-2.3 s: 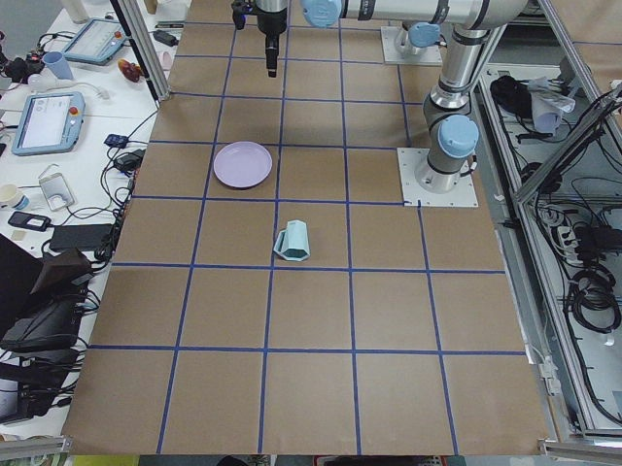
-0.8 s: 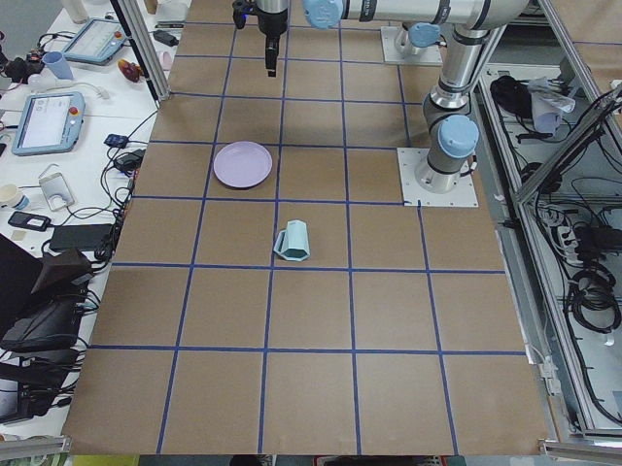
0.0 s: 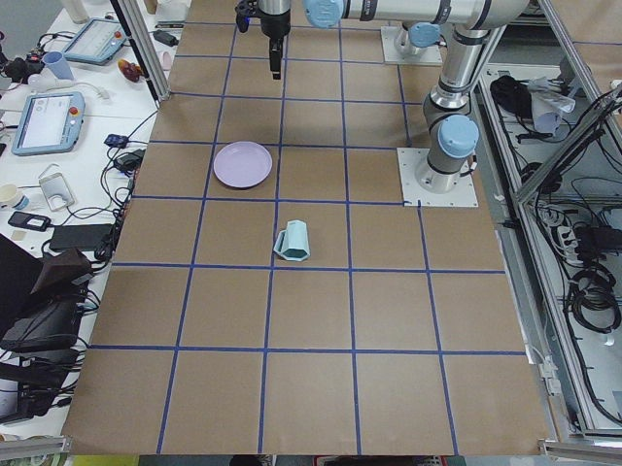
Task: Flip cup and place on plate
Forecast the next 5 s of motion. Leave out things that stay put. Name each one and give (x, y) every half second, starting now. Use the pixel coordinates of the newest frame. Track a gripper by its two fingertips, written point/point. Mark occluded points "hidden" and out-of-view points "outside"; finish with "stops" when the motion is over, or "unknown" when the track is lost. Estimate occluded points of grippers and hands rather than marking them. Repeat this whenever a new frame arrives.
robot's left gripper: (277, 80)/(279, 60) (277, 80)/(279, 60) (276, 85)/(277, 64) (274, 101)/(274, 78) (278, 119)/(274, 95) (282, 138)/(280, 112) (289, 167)/(291, 138) (294, 201)/(301, 171) (292, 235)/(301, 203) (292, 258)/(298, 225) (288, 268)/(293, 236)

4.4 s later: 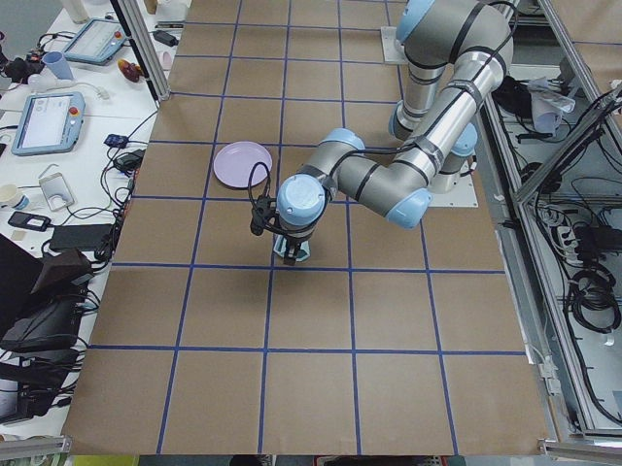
robot's left gripper: (292, 254)/(300, 222) (288, 266)/(293, 233) (292, 275)/(294, 243) (294, 276)/(295, 246) (294, 272)/(294, 244) (296, 267)/(295, 240) (299, 259)/(300, 234) (300, 256)/(302, 232) (298, 254)/(301, 231) (296, 247)/(298, 225) (293, 243)/(297, 220)

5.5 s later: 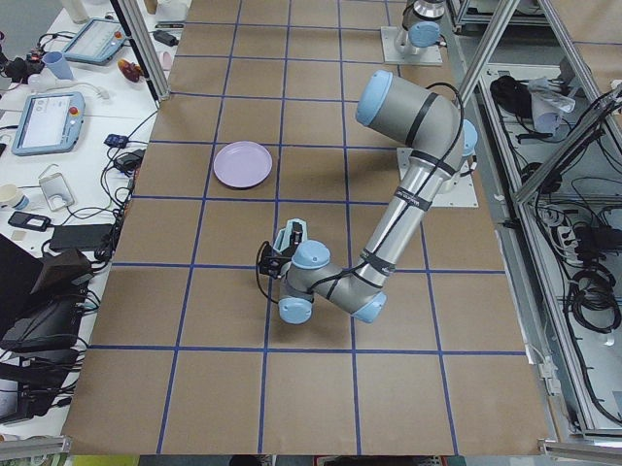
mint green faceted cup: (292, 239) (290, 239) (288, 239) (286, 237) (282, 228) (279, 219) hidden hidden (259, 156) (254, 149) (246, 136)
robot's left gripper: (293, 238)/(296, 223) (293, 233)/(294, 226) (292, 230)/(293, 226) (290, 228)/(291, 225) (287, 224)/(287, 221) (283, 210)/(283, 208) (278, 192)/(278, 190) (273, 174)/(273, 170) (267, 154)/(267, 151) (261, 136)/(261, 133) (254, 124)/(254, 121)

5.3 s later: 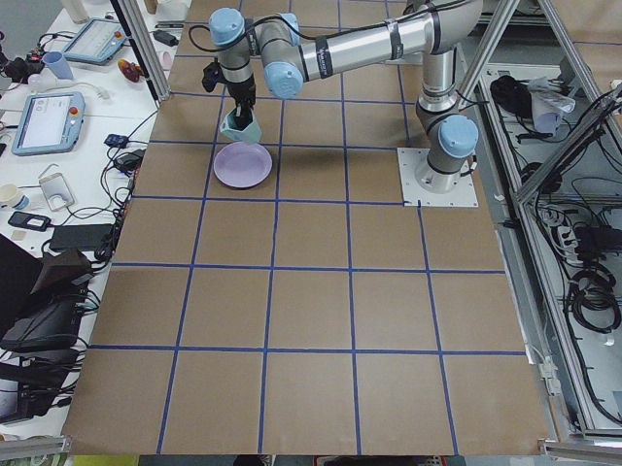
mint green faceted cup: (241, 127) (237, 128) (237, 135) (239, 142) (240, 149) (241, 152) (243, 154) stops
robot's left gripper: (250, 124)/(251, 122) (246, 127)/(247, 126) (248, 134)/(250, 132) (248, 139)/(249, 138) (248, 148)/(249, 147) (248, 151)/(249, 150) (249, 155)/(250, 154) (249, 156)/(251, 155) (247, 159)/(254, 150) (243, 156)/(254, 142) (242, 143)/(253, 129)

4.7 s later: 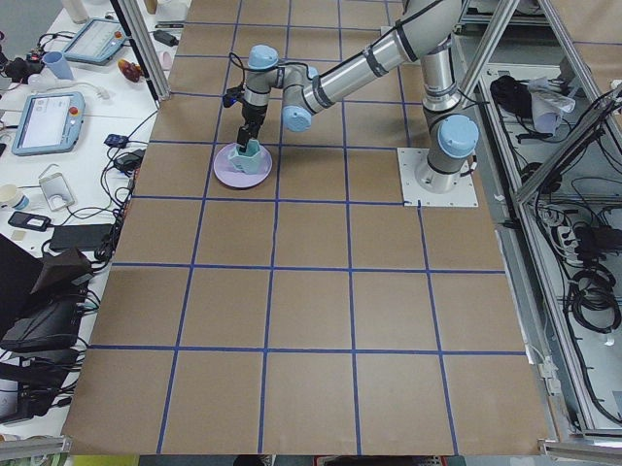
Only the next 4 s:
robot's left gripper: (243, 152)/(254, 139) (241, 138)/(252, 124) (245, 119)/(256, 104) (251, 101)/(262, 85) (262, 88)/(272, 70) (280, 81)/(285, 62) (287, 80)/(287, 61) (285, 78)/(283, 59) (284, 78)/(283, 58)

